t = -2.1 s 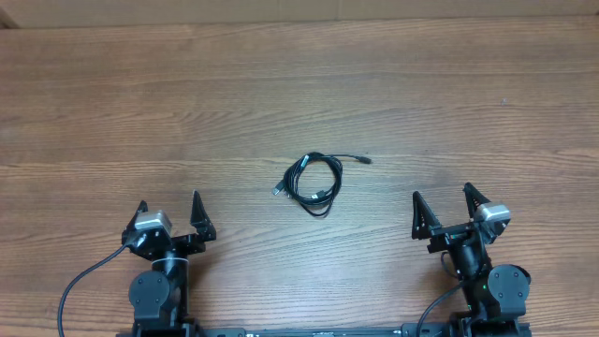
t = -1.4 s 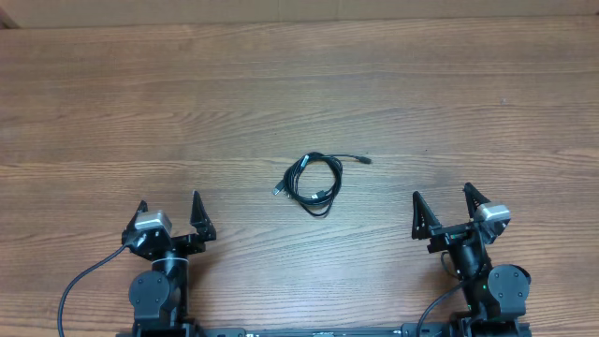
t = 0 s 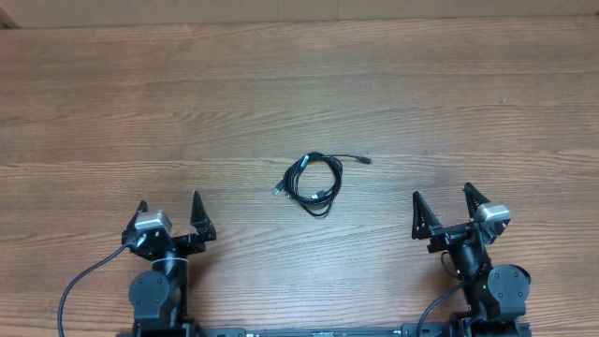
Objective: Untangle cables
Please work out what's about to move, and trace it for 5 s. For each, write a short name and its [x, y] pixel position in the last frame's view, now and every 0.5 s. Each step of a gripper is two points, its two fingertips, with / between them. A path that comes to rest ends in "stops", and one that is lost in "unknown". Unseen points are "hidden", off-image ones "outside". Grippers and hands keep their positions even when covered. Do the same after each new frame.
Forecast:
robot's left gripper: [148, 204]/[196, 194] [148, 204]/[196, 194] [148, 204]/[196, 194] [145, 202]/[195, 194] [137, 187]/[191, 180] [155, 137]/[208, 139] [189, 126]/[239, 136] [286, 145]/[319, 151] [292, 208]/[315, 196] [291, 209]/[308, 192] [293, 204]/[293, 204]
robot's right gripper: [418, 192]/[464, 184] [418, 192]/[464, 184] [414, 194]/[457, 184] [405, 207]/[445, 197] [408, 212]/[450, 199] [414, 207]/[458, 191] [414, 166]/[460, 159] [392, 137]/[430, 141] [397, 126]/[431, 138] [399, 128]/[434, 141] [402, 127]/[439, 141]

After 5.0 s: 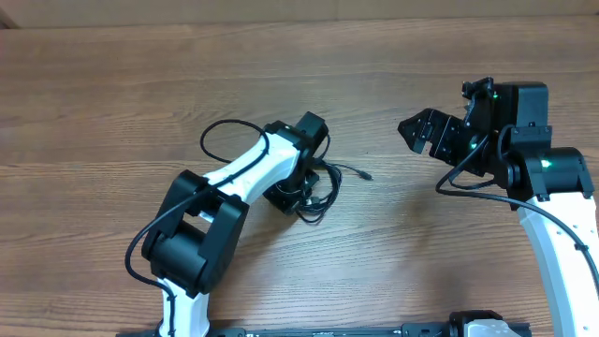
black cable bundle: [317, 188] [324, 139] [317, 153] [315, 153] [321, 134] [328, 112] [319, 124] [314, 123] [329, 122] [340, 117] [335, 115]
robot's left gripper: [294, 206]/[294, 205] [299, 133]/[299, 133] [299, 137]/[299, 137] [299, 134]/[299, 134] [305, 105]/[305, 105] [294, 90]/[295, 90] [296, 107]/[296, 107] [276, 113]/[277, 113] [301, 118]/[301, 118] [319, 113]/[319, 113] [313, 116]/[313, 116]
robot's right gripper: [402, 128]/[440, 142] [396, 110]/[427, 122] [352, 131]/[383, 127] [321, 145]/[329, 141] [332, 134]/[332, 134] [339, 103]/[339, 103] [378, 86]/[387, 92] [334, 101]/[356, 114] [315, 86]/[331, 107] [316, 69]/[325, 87] [346, 78]/[353, 98]

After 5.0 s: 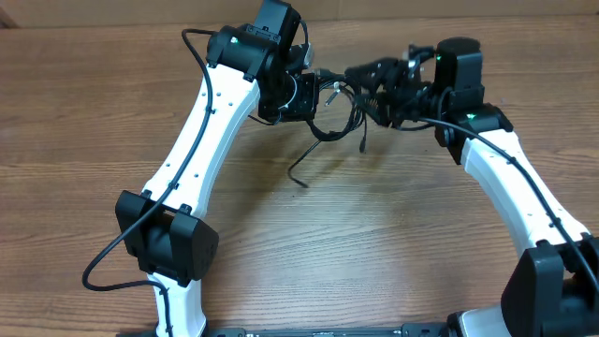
black cable bundle: [335, 115] [334, 118] [334, 129] [326, 112] [320, 95] [315, 78] [304, 72] [298, 76] [292, 77] [287, 71] [281, 65]
robot's left gripper: [313, 116]/[313, 116] [312, 119]/[313, 119] [314, 128]/[314, 128] [308, 124]/[308, 124] [295, 72]/[296, 72] [296, 61]/[297, 61] [288, 72]/[288, 72] [282, 71]/[282, 71] [275, 72]/[275, 72] [278, 53]/[278, 53] [292, 50]/[292, 50]
robot's right gripper: [346, 78]/[353, 98] [326, 83]/[336, 101] [338, 61]/[345, 79] [374, 91]/[386, 110] [344, 103]/[364, 111] [300, 129]/[307, 130] [330, 93]/[333, 93] [307, 121]/[336, 122] [306, 127]/[334, 122] [304, 106]/[331, 98] [312, 100]/[313, 100]

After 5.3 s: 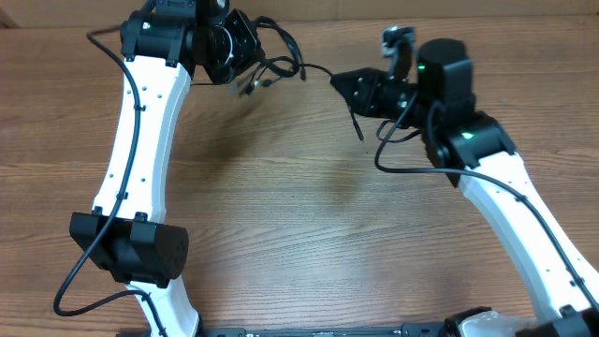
black cable bundle: [278, 62] [314, 67] [332, 78] [332, 79] [339, 86] [343, 105] [343, 110] [348, 111] [354, 110] [356, 108] [363, 102]
robot's left gripper: [263, 55]/[263, 54] [292, 61]/[292, 61] [320, 65]/[320, 65] [322, 77]/[323, 77] [326, 75]/[326, 75] [314, 68]/[314, 68] [298, 71]/[301, 70] [318, 100]/[340, 100] [341, 103]/[355, 114] [352, 99]/[365, 113] [362, 94]/[374, 105]
robot's right gripper: [336, 80]/[336, 80] [337, 61]/[337, 61] [318, 73]/[318, 73] [316, 51]/[316, 51] [304, 61]/[322, 79] [320, 95]/[346, 111] [323, 101]/[347, 114] [331, 90]/[349, 112] [339, 83]/[354, 107] [338, 80]/[351, 104] [345, 75]/[357, 99]

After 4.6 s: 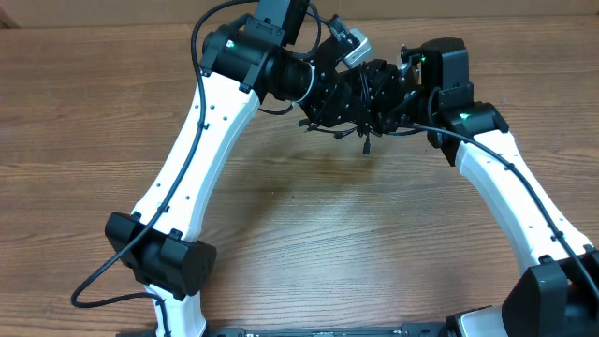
black cable bundle: [357, 108] [364, 101] [368, 98] [366, 97] [344, 100] [348, 116] [355, 135] [359, 151] [379, 164] [364, 163] [364, 163]
robot's left gripper: [354, 99]/[367, 113] [363, 94]/[375, 104] [379, 96]/[380, 96] [369, 89]/[369, 89] [308, 62]/[308, 62] [330, 88]/[331, 88] [334, 95]/[354, 103] [309, 82]/[330, 88] [316, 93]/[338, 100] [346, 112]/[371, 119] [334, 135]/[358, 134]
robot's right gripper: [339, 80]/[352, 103] [347, 74]/[359, 98] [354, 69]/[365, 94] [361, 81]/[376, 107] [347, 88]/[367, 115] [346, 103]/[366, 123] [346, 106]/[365, 127] [386, 128]/[419, 149] [414, 137]/[460, 153] [471, 111]/[504, 145] [472, 111]/[502, 147]

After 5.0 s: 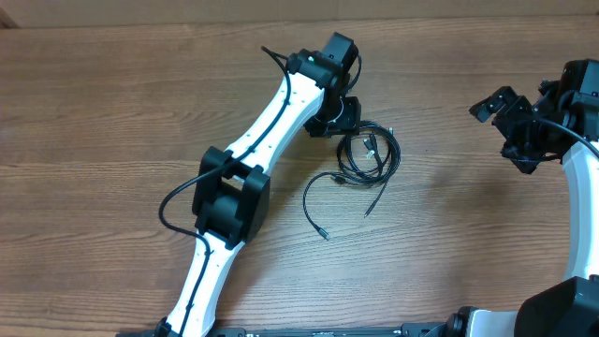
black cable bundle: [364, 163] [364, 163] [363, 163] [361, 164] [358, 164] [351, 166] [303, 101] [300, 98] [306, 98] [319, 92] [329, 86]
robot's left gripper: [334, 135]/[358, 134] [338, 133]/[363, 135] [331, 139]/[356, 142] [327, 141]/[349, 143] [330, 157]/[344, 156] [328, 157]/[329, 157] [320, 69]/[320, 69] [304, 56]/[304, 56] [311, 54]/[311, 54] [311, 47]/[311, 47] [243, 53]/[244, 52]
robot's right gripper: [472, 111]/[502, 147] [469, 119]/[500, 154] [469, 119]/[500, 154] [469, 117]/[501, 151] [469, 118]/[501, 151] [469, 118]/[501, 151] [398, 99]/[419, 114] [333, 85]/[357, 103] [301, 76]/[320, 92] [316, 91]/[316, 91] [382, 93]/[382, 93]

